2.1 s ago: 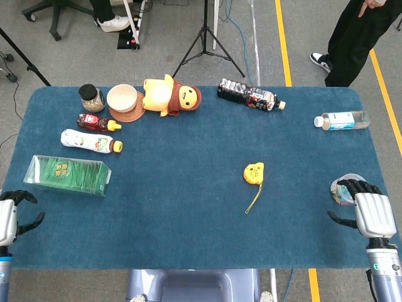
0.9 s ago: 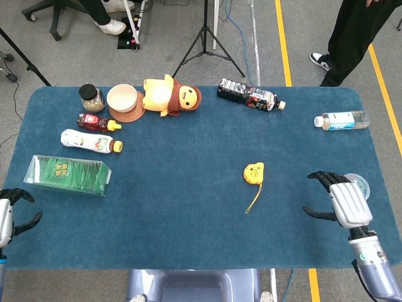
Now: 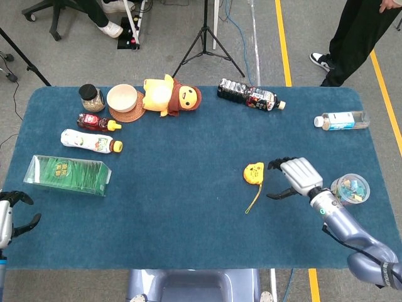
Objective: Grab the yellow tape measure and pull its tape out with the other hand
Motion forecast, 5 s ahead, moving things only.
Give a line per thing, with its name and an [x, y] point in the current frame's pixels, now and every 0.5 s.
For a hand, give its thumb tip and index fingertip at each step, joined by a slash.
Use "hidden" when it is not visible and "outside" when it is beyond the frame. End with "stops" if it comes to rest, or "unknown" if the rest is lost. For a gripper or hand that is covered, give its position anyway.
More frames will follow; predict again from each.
yellow tape measure: [254, 174] [254, 174] [254, 174] [254, 174] [254, 174] [250, 176] [243, 180] stops
left robot hand: [40, 215]/[33, 204] [42, 215]/[35, 204] [40, 217]/[33, 206] [39, 218]/[32, 207] [38, 218]/[31, 208] [33, 220]/[26, 210] [28, 223]/[20, 213] [29, 221]/[22, 211] [28, 221]/[20, 211] [26, 221]/[18, 211] [25, 221]/[16, 212]
right robot hand: [266, 195]/[268, 168] [254, 186]/[262, 166] [257, 181]/[267, 164] [257, 180]/[267, 164] [255, 180]/[265, 165] [244, 183]/[254, 165] [232, 189]/[241, 170] [235, 190]/[239, 167] [239, 192]/[240, 168] [241, 192]/[241, 170] [241, 192]/[241, 171]

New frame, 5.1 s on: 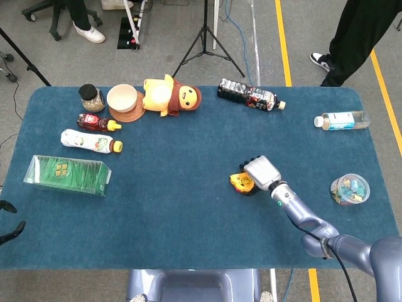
yellow tape measure: [242, 182] [242, 182] [241, 182] [242, 181] [245, 184] [245, 188] [244, 190] [245, 189] [244, 189] [239, 190] [233, 191]
left robot hand: [24, 221]/[16, 212] [22, 223]/[14, 213] [24, 222]/[16, 213] [43, 216]/[36, 206] [90, 201]/[87, 188] [143, 191]/[144, 179] [182, 189]/[185, 178] [202, 187]/[204, 177] [213, 186]/[211, 176] [219, 187]/[214, 178] [218, 188]/[213, 180]
right robot hand: [241, 192]/[241, 171] [239, 192]/[240, 171] [238, 192]/[240, 171] [238, 192]/[241, 170] [241, 196]/[244, 173] [242, 201]/[245, 176] [241, 203]/[243, 178] [241, 202]/[245, 177] [241, 202]/[244, 177] [236, 204]/[238, 178] [231, 205]/[231, 178]

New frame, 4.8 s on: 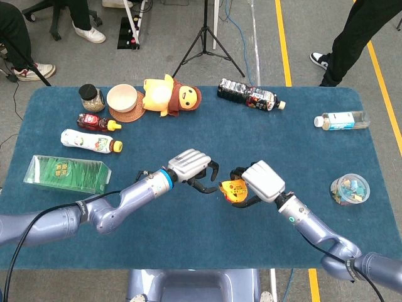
yellow tape measure: [234, 191] [231, 191] [228, 191] [229, 189] [231, 187] [232, 184] [233, 184] [234, 183] [241, 182] [248, 185] [255, 186]
left robot hand: [217, 188]/[212, 180] [218, 188]/[214, 180] [220, 188]/[215, 181] [220, 187]/[215, 181] [219, 183]/[214, 180] [218, 181]/[213, 180] [218, 180]/[214, 178] [218, 179]/[214, 177] [211, 178]/[207, 176] [197, 178]/[194, 176] [177, 177]/[174, 175]
right robot hand: [232, 204]/[232, 178] [229, 205]/[228, 179] [226, 205]/[226, 179] [227, 203]/[226, 177] [229, 200]/[229, 175] [230, 198]/[231, 173] [230, 197]/[231, 172] [232, 197]/[233, 171] [238, 196]/[240, 170] [246, 198]/[248, 173] [253, 199]/[256, 174]

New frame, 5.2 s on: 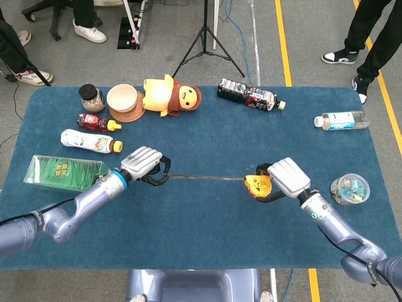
left robot hand: [168, 176]/[165, 174] [148, 173]/[145, 171] [147, 172]/[143, 170] [168, 175]/[164, 174] [188, 181]/[187, 175] [189, 176]/[189, 166] [164, 167]/[163, 154] [135, 163]/[133, 150] [112, 164]/[108, 153] [75, 172]/[69, 165] [44, 199]/[36, 193]
right robot hand: [256, 199]/[259, 174] [262, 198]/[265, 174] [261, 199]/[265, 174] [253, 199]/[256, 174] [248, 198]/[251, 173] [251, 196]/[254, 172] [255, 198]/[258, 174] [259, 199]/[259, 172] [266, 191]/[267, 165] [289, 178]/[300, 169] [324, 191]/[336, 188]

